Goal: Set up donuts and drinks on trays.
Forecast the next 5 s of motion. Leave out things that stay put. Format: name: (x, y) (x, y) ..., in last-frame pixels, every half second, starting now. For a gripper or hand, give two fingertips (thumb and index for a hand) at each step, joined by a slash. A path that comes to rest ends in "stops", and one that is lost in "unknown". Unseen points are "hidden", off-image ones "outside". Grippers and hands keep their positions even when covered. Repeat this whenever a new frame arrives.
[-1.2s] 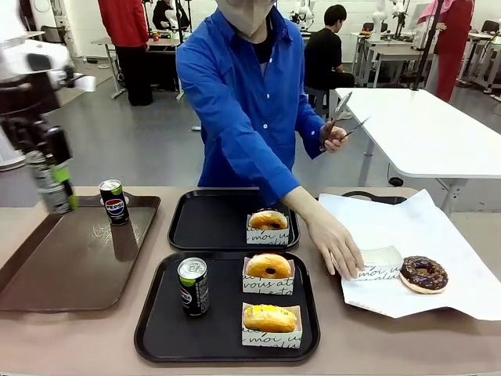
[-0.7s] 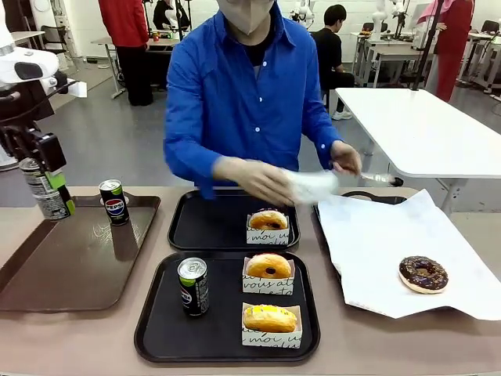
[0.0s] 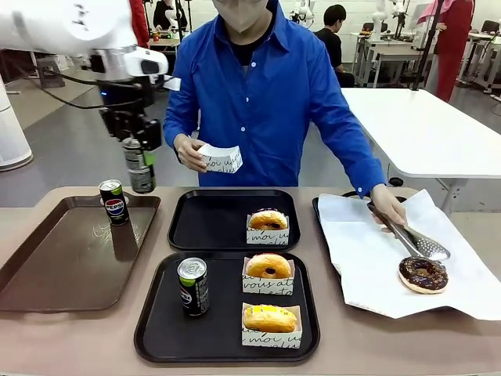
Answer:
black and green Pepsi can: (139, 165) (152, 172) (165, 178) (178, 185) (137, 191) (97, 198) (99, 199) (127, 190) (177, 195) (191, 198) (192, 206)
white paper box with lettering: (220, 159) (226, 161) (232, 163) (238, 165) (250, 183) (263, 202) (265, 205) stops
chocolate glazed donut: (423, 274) (362, 232) (300, 190) (238, 147) (251, 171) (264, 196) (267, 201) stops
metal tongs: (409, 233) (364, 202) (319, 172) (275, 141) (301, 124) (327, 106) (324, 104) (306, 106) (298, 105) (300, 108) (310, 115)
hand on the left: (206, 145)/(207, 161) (211, 147)/(213, 161) (215, 150)/(218, 161) (220, 152)/(224, 161) (232, 171)/(236, 182) (243, 190)/(249, 203) (205, 169)/(208, 176) outside outside outside outside
hand on the right: (386, 219)/(404, 224) (354, 191)/(364, 199) (322, 164)/(324, 173) (290, 136)/(284, 148) (308, 128)/(304, 138) (325, 121)/(324, 127) (317, 122)/(317, 128) (299, 123)/(298, 129) (289, 123)/(289, 128) (291, 125)/(291, 131) (300, 131)/(304, 137)
robot's left gripper: (149, 164)/(132, 157) (172, 168)/(155, 161) (173, 169)/(156, 163) (187, 184)/(171, 177) (183, 193)/(168, 185) (102, 194)/(89, 184) (109, 199)/(97, 189) (133, 188)/(119, 179) (187, 196)/(173, 189) (201, 198)/(187, 192) (202, 205)/(184, 196)

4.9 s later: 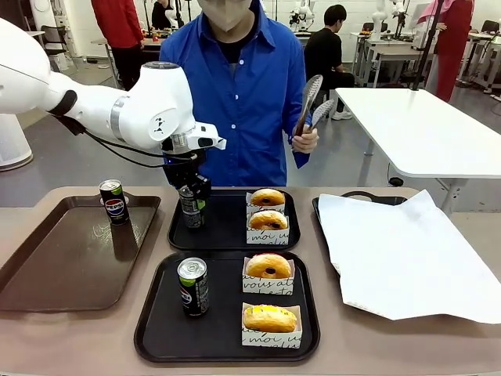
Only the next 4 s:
metal tongs: (308, 113) (314, 123) (315, 127) stops
robot's left gripper: (201, 207)/(186, 199) (198, 192)/(172, 180) (183, 197)/(152, 189) (183, 199)/(152, 190) (178, 193)/(147, 186) (110, 156)/(79, 168) (66, 164)/(53, 191) (50, 166)/(54, 196) (29, 170)/(36, 201)

